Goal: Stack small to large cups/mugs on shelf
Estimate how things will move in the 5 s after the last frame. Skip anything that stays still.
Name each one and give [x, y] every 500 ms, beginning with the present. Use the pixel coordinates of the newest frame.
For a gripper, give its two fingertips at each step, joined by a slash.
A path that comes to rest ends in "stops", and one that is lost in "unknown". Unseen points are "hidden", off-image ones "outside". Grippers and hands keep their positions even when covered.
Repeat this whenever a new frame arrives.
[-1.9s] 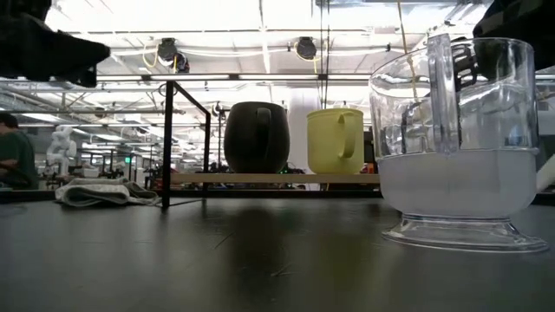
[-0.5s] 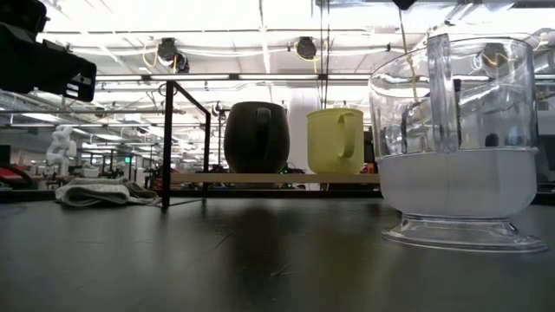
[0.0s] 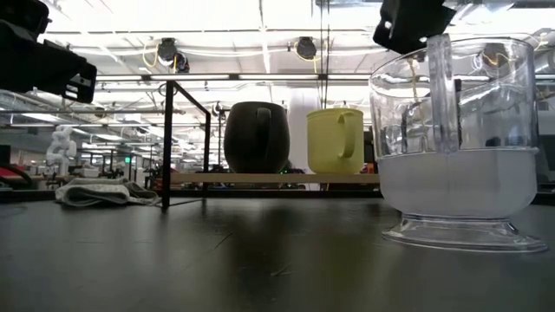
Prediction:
clear footed mug with cloudy liquid: [455, 145] [455, 145] [459, 146] [475, 148] [495, 148] [506, 143] [479, 131] [452, 120] [428, 109] [415, 104] [405, 108]
right gripper: [406, 53]/[380, 42] [417, 96]/[391, 88] [418, 132]/[409, 124] [437, 150]/[424, 146] [453, 159]/[440, 156] [461, 157]/[449, 155] [440, 142]/[430, 140] [419, 127]/[411, 124] [401, 113]/[395, 110] [394, 104]/[389, 102] [388, 108]/[383, 105]

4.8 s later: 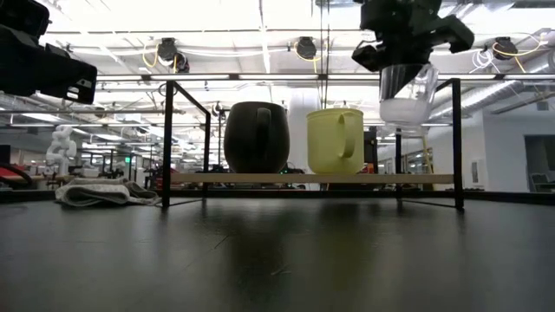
clear footed mug with cloudy liquid: [407, 101] [402, 120] [397, 129] [397, 134] [398, 137] [398, 139] [399, 144] stops
right gripper: [390, 99]/[385, 97] [385, 121]/[381, 118] [379, 131]/[375, 128] [379, 136]/[376, 132] [380, 139]/[376, 136] [379, 141]/[376, 137] [382, 146]/[377, 143] [380, 148]/[376, 144] [379, 149]/[375, 146] [379, 149]/[374, 146] [385, 147]/[376, 146]

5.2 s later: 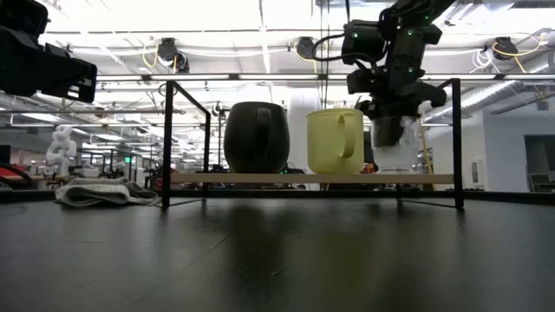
right gripper: [388, 146]/[377, 146] [387, 146]/[379, 148] [388, 122]/[375, 118] [406, 75]/[393, 73] [429, 40]/[423, 27] [476, 33]/[456, 56] [483, 29]/[461, 61] [496, 6]/[473, 39] [509, 0]/[481, 36] [512, 0]/[482, 36] [510, 0]/[480, 31]

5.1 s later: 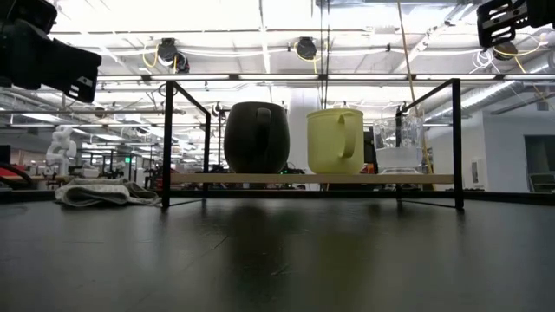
right gripper: [510, 0]/[480, 29] [510, 0]/[479, 13] [511, 1]/[470, 31] [515, 4]/[470, 35] [516, 12]/[470, 43] stops

